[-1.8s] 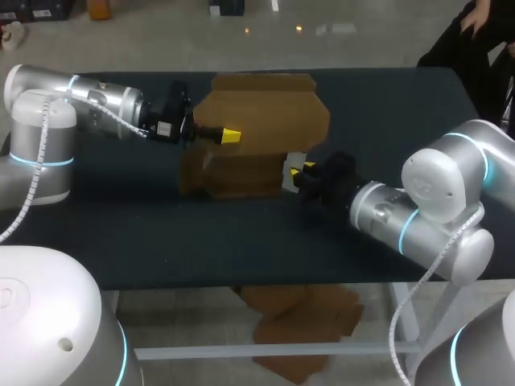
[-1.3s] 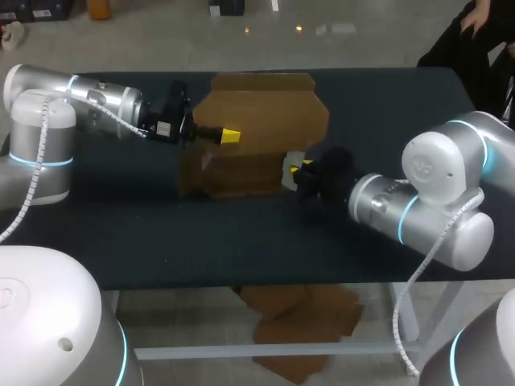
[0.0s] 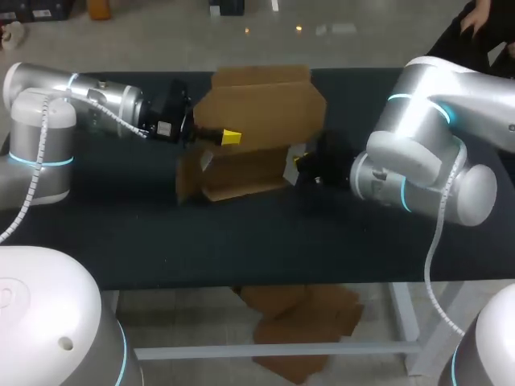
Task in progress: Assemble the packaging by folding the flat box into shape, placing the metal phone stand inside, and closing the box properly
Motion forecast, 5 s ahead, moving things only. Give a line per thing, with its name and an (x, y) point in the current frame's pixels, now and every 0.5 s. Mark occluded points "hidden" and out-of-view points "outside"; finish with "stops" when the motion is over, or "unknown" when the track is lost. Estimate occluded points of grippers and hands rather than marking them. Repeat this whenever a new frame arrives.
brown cardboard box: (253, 135) (267, 144) (277, 151) (283, 154) (288, 157) (295, 158) (303, 153) (305, 143) (303, 132) (299, 127) (295, 120)
robot's left gripper: (234, 134) (232, 139) (222, 145) (216, 146) (210, 145) (205, 140) (198, 138) (190, 136) (189, 136) (187, 137) (181, 140)
robot's right gripper: (300, 159) (307, 153) (316, 152) (324, 153) (324, 154) (329, 150) (329, 147) (329, 140) (326, 140) (332, 142) (335, 144)

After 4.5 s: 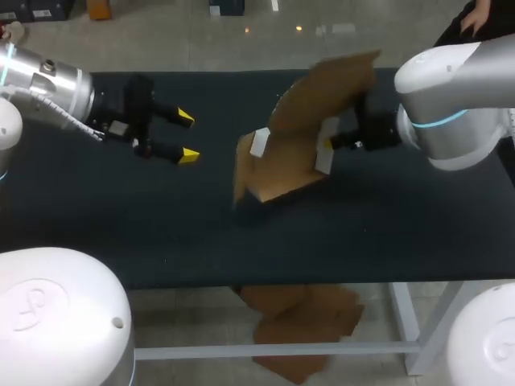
brown cardboard box: (299, 127) (295, 120) (290, 117) (284, 131) (278, 145) (282, 142) (283, 146) (278, 156) (277, 162) (276, 167) (276, 171)
robot's left gripper: (187, 137) (181, 140) (181, 141) (173, 144) (172, 151) (177, 156) stops
robot's right gripper: (332, 142) (335, 144) (334, 144) (336, 163) (336, 174) (339, 178) (340, 178) (337, 184) (333, 194) stops

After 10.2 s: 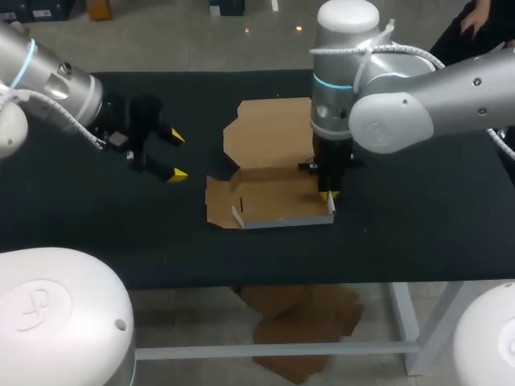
robot's left gripper: (177, 157) (180, 179) (186, 190) (192, 193) (204, 191) (208, 196) (215, 196) (228, 188) (233, 186) (202, 183) (182, 194)

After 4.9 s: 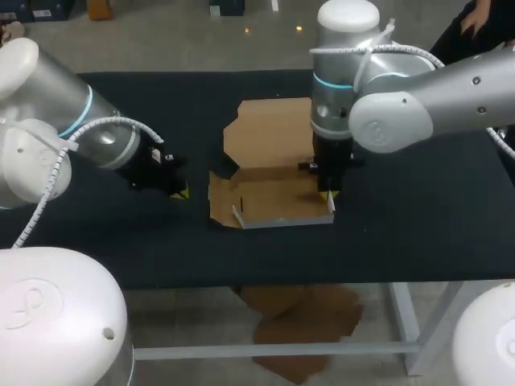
robot's left gripper: (182, 192) (187, 200) (203, 206) (216, 204) (223, 195) (228, 193) (228, 194) (233, 195) (240, 193) stops

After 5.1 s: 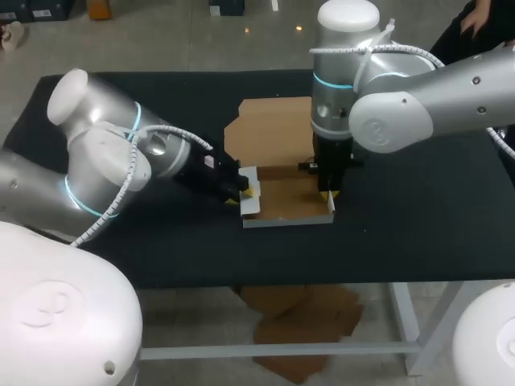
robot's right gripper: (331, 194) (331, 194) (331, 194) (332, 194) (332, 194) (332, 194) (335, 185) (361, 183) (370, 185) (390, 189) (409, 194)

